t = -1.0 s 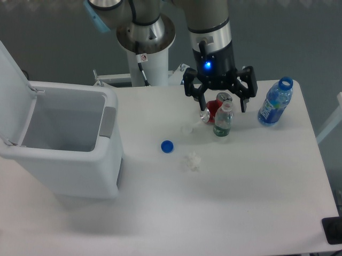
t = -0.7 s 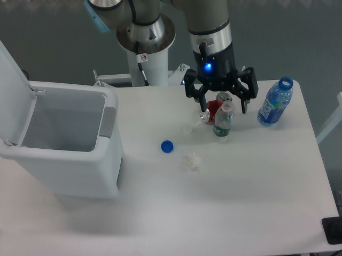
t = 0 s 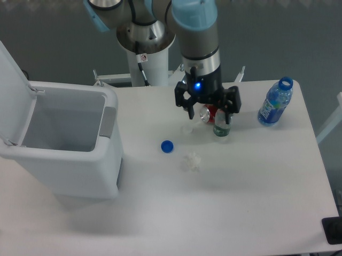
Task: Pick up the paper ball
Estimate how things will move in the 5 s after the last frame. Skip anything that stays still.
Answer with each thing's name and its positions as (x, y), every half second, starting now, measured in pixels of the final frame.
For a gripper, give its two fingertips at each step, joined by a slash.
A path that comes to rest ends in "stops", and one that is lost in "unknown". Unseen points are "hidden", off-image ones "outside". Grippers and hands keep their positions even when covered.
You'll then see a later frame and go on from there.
white paper ball: (192, 162) (192, 162) (192, 162) (192, 162) (192, 162) (192, 162) (193, 162) (195, 162) (199, 164) (205, 164) (210, 159)
gripper: (229, 121)/(195, 117) (212, 136)/(181, 128) (210, 151)/(181, 142) (211, 160)/(184, 147) (208, 164)/(182, 151) (209, 166)/(184, 153) (210, 167)/(187, 155) (204, 166)/(192, 159) (198, 163)/(197, 162) (205, 162)/(205, 162) (212, 160)/(212, 160)

